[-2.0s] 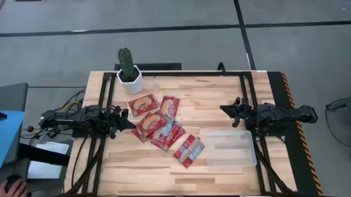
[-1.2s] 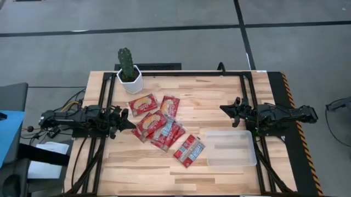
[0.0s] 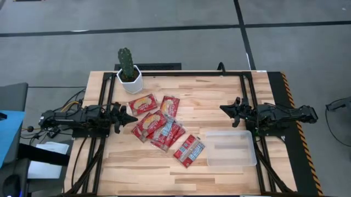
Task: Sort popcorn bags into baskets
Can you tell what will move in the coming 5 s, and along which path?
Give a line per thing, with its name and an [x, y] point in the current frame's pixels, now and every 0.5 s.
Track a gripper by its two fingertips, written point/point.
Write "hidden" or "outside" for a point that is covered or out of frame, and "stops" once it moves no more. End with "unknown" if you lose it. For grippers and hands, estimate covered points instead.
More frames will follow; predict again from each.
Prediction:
red popcorn bag: [152, 124] [152, 124] [152, 124] [152, 124] [152, 124] [152, 124] [152, 124] [152, 123] [154, 123] [157, 121] [169, 112]
robot's left gripper: [137, 119]/[137, 119] [136, 105]/[136, 105] [130, 94]/[129, 94] [130, 97]/[130, 97] [132, 120]/[137, 118] [138, 128]/[143, 127] [139, 130]/[143, 128] [143, 132]/[147, 131] [144, 132]/[148, 131] [144, 132]/[148, 131] [148, 133]/[152, 132]
robot's right gripper: [220, 107]/[220, 106] [221, 105]/[221, 104] [227, 96]/[227, 95] [211, 92]/[215, 85] [175, 104]/[180, 99] [165, 116]/[170, 112] [164, 115]/[169, 111] [164, 118]/[168, 114] [162, 121]/[165, 117] [164, 119]/[164, 119] [171, 102]/[171, 102]

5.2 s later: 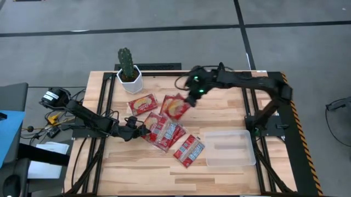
red popcorn bag: [177, 107] [217, 124] [227, 132] [237, 141] [240, 145] [238, 147] [236, 149] stops
robot's left gripper: [148, 133]/[152, 132] [148, 133]/[152, 132] [148, 133]/[151, 132] [148, 133]/[151, 132] [148, 133]/[151, 132] [148, 133]/[151, 132] [148, 133]/[151, 133] [149, 139]/[152, 140] [151, 124]/[153, 124] [153, 128]/[155, 128] [155, 131]/[156, 131]
robot's right gripper: [185, 102]/[185, 102] [223, 116]/[223, 116] [240, 131]/[240, 130] [239, 139]/[239, 138] [241, 143]/[240, 141] [242, 143]/[241, 137] [226, 138]/[225, 130] [195, 126]/[195, 118] [173, 123]/[177, 119] [170, 127]/[175, 124] [171, 126]/[177, 123]

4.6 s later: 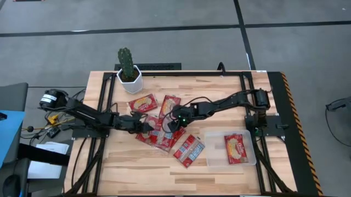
red popcorn bag with blue labels: [163, 132] [163, 131] [163, 131] [168, 127] [175, 122] [182, 117] [208, 126] [223, 141] [224, 147] [223, 150] [220, 150]
robot's left gripper: [153, 129]/[155, 129] [155, 131]/[156, 131] [156, 130]/[157, 131] [156, 130]/[157, 130] [156, 131]/[157, 131] [157, 130]/[158, 130] [157, 129]/[158, 129] [157, 126]/[158, 126] [157, 124]/[158, 124] stops
robot's right gripper: [170, 128]/[175, 125] [171, 126]/[177, 123] [169, 125]/[175, 122] [167, 125]/[171, 123] [168, 121]/[168, 121] [178, 110]/[178, 110] [210, 118]/[210, 117] [224, 133]/[224, 133] [221, 139]/[222, 139] [220, 142]/[223, 140] [219, 145]/[225, 142]

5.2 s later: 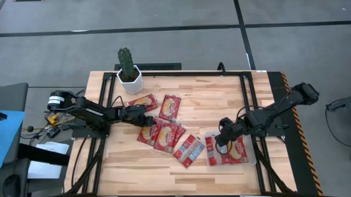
red popcorn bag: [170, 108] [170, 108] [170, 108] [170, 108] [172, 108] [173, 108] [173, 108] [173, 109] [181, 107] [207, 120] [229, 140]
red popcorn bag: [143, 105] [143, 105] [144, 105] [147, 104] [150, 104] [153, 103] [153, 103] [152, 104] stops
robot's left gripper: [157, 123]/[158, 123] [160, 119]/[160, 119] [160, 108]/[160, 108] [163, 109]/[163, 109] [166, 110]/[166, 110] [165, 111]/[165, 111] [165, 111]/[165, 111] [166, 112]/[166, 112] [166, 110]/[166, 110] stops
robot's right gripper: [218, 143]/[224, 140] [210, 124]/[215, 123] [188, 105]/[194, 104] [179, 107]/[185, 107] [173, 107]/[179, 107] [180, 101]/[186, 100] [174, 103]/[180, 102] [175, 106]/[176, 106] [180, 98]/[181, 98] [208, 111]/[208, 111] [232, 133]/[232, 133]

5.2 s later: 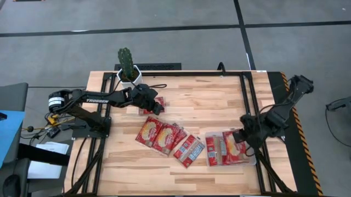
red popcorn bag: [151, 106] [151, 106] [151, 106] [151, 106] [151, 106] [154, 105] [156, 104] [159, 104] [164, 104] stops
robot's left gripper: [164, 108]/[164, 108] [164, 108]/[164, 108] [164, 108]/[164, 108] [153, 107]/[153, 107] [140, 112]/[140, 112] [141, 110]/[141, 110] [142, 103]/[142, 103] [149, 106]/[149, 106] [154, 110]/[154, 110] stops
robot's right gripper: [236, 137]/[237, 137] [241, 138]/[243, 137] [242, 140]/[246, 139] [229, 129]/[235, 128] [195, 103]/[201, 102] [174, 99]/[179, 100] [167, 99]/[172, 99] [169, 99]/[174, 99] [175, 101]/[181, 101] [172, 102]/[178, 102] [170, 104]/[174, 104]

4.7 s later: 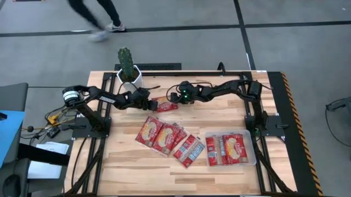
red popcorn bag: [165, 104] [164, 105] [168, 99] [205, 117] [219, 130] [218, 140] [217, 148] stops
robot's left gripper: [155, 109]/[155, 109] [155, 109]/[155, 109] [157, 111]/[157, 111] [154, 105]/[154, 105] [153, 104]/[153, 104] [153, 106]/[153, 106] [153, 107]/[153, 107] [153, 108]/[153, 108] [154, 120]/[154, 120] [154, 135]/[154, 135] [164, 148]/[164, 148]
robot's right gripper: [169, 103]/[175, 104] [171, 104]/[172, 104] [175, 96]/[175, 96] [211, 105]/[212, 104] [223, 122]/[223, 122] [217, 133]/[217, 132] [216, 139]/[215, 137] [216, 141]/[214, 133] [196, 120]/[197, 113] [178, 129]/[179, 123] [176, 123]/[178, 117]

